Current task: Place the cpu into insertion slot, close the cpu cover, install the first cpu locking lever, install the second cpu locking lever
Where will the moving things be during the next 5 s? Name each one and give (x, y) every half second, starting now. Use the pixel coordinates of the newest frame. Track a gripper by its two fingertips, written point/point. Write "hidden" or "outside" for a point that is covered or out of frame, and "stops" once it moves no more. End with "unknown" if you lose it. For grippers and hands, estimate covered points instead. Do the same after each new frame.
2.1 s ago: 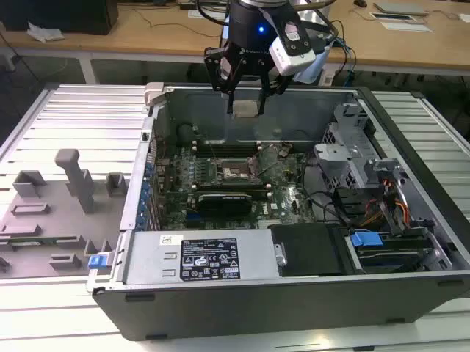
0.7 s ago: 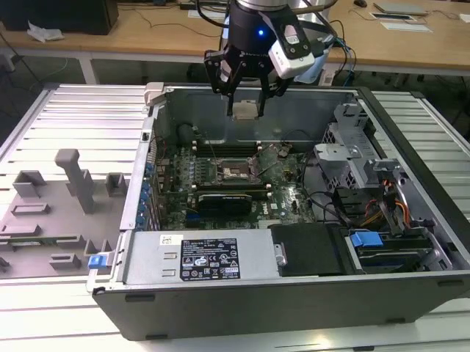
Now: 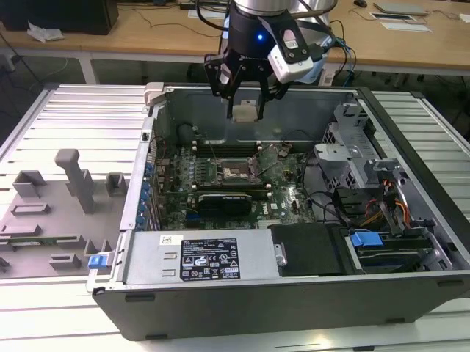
silver square CPU: (245, 114) (245, 115) (244, 116) (244, 118) (244, 119) (244, 121) (244, 125) (243, 129) (242, 134) stops
gripper: (257, 117)/(232, 116) (257, 119)/(232, 118) (257, 120)/(232, 119) (257, 121)/(231, 120) (256, 123)/(231, 122) (256, 124)/(231, 123) (256, 128)/(231, 127) (255, 132)/(231, 131) (254, 138)/(231, 137) stops

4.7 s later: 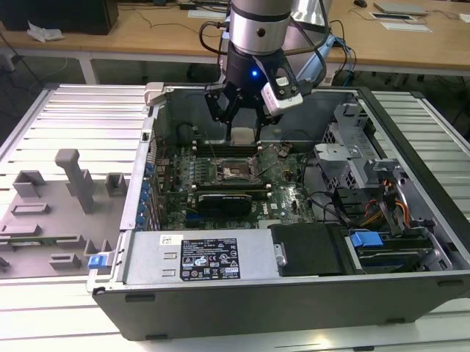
gripper: (254, 139)/(231, 138) (255, 140)/(231, 138) (256, 142)/(232, 137) (256, 143)/(234, 137) (257, 145)/(235, 137) (257, 146)/(237, 137) (257, 148)/(238, 137) (257, 149)/(240, 137) (257, 150)/(241, 137) (257, 152)/(242, 138) (256, 154)/(245, 139)

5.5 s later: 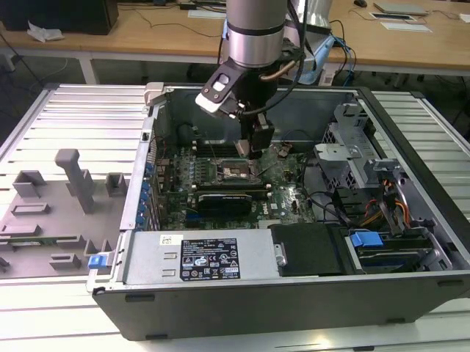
silver square CPU: (248, 147) (248, 149) (248, 151) (245, 155) (243, 159) (241, 163) (239, 165) (238, 167) stops
gripper: (254, 158)/(247, 142) (253, 160)/(249, 144) (251, 163)/(248, 147) (246, 168)/(244, 152) (244, 171)/(242, 155) (242, 174)/(240, 158) (239, 175)/(238, 159) (239, 175)/(237, 160) stops

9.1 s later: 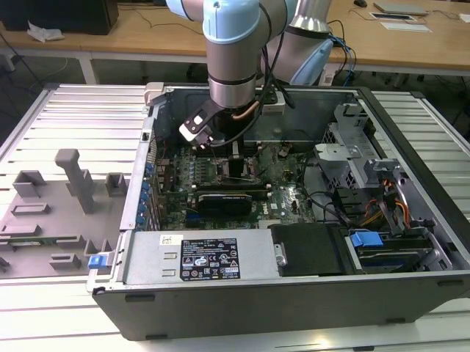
gripper: (236, 179)/(234, 164) (236, 178)/(234, 164) (236, 179)/(234, 162) (236, 177)/(234, 160) (236, 176)/(234, 159) (236, 176)/(234, 159) (235, 172)/(235, 165) (235, 168)/(235, 168) (235, 168)/(235, 168) (235, 165)/(235, 165) (236, 163)/(236, 163)

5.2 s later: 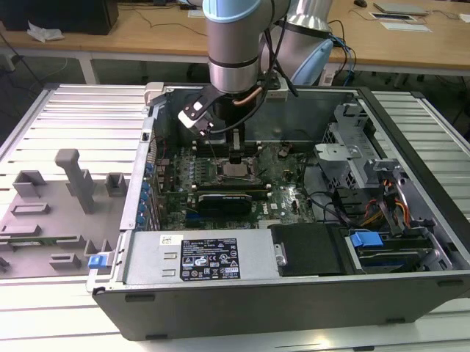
gripper: (235, 163)/(235, 163) (233, 163)/(233, 163) (237, 163)/(237, 163) (237, 160)/(237, 160) (238, 156)/(238, 156) (238, 153)/(238, 153) (238, 149)/(238, 149) stops

